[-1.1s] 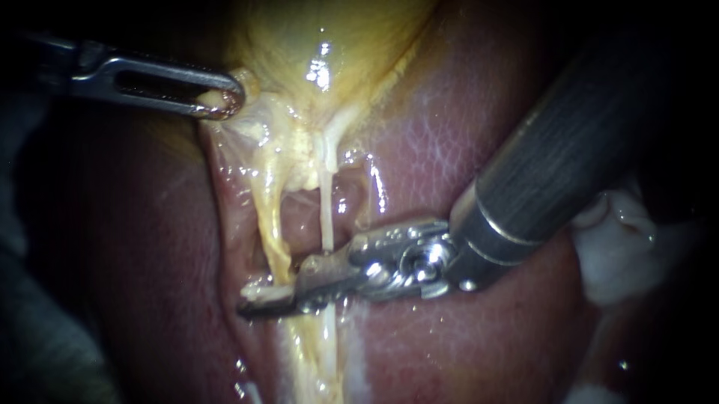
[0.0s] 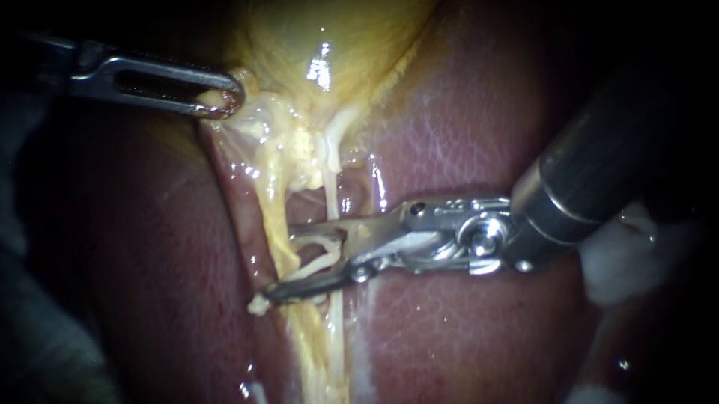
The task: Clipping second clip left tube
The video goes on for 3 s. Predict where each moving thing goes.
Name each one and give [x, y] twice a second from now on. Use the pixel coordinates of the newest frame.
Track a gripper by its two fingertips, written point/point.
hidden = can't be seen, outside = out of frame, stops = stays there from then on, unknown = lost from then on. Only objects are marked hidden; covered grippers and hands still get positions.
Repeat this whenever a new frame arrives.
white surgical clip: [308, 261] [331, 266] [340, 268] [342, 269] [322, 281] [289, 290] [272, 289]
right gripper: [276, 236]/[262, 296] [299, 249]/[291, 301] [304, 252]/[304, 303] [304, 254]/[307, 305] [288, 267]/[292, 318] [250, 275]/[256, 327] [231, 275]/[236, 326]

